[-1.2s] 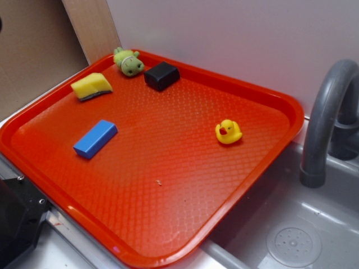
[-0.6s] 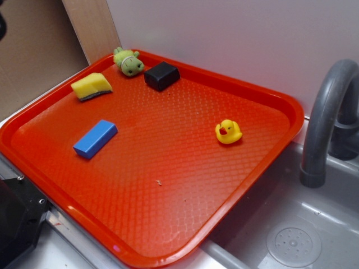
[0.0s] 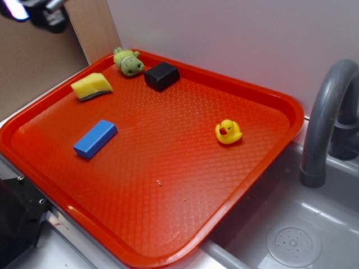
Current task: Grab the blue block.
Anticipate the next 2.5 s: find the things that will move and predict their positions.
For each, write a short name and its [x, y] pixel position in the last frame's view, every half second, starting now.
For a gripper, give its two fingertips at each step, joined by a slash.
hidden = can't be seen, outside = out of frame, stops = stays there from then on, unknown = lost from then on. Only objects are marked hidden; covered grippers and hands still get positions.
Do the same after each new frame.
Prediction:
blue block: [95, 139] [95, 139] [95, 139] [95, 135] [91, 116] [87, 96]
robot's right gripper: [41, 19]/[70, 27] [96, 67]/[124, 79] [86, 104]/[112, 122] [98, 118]/[123, 135] [104, 129]/[121, 142] [102, 94]/[122, 104]

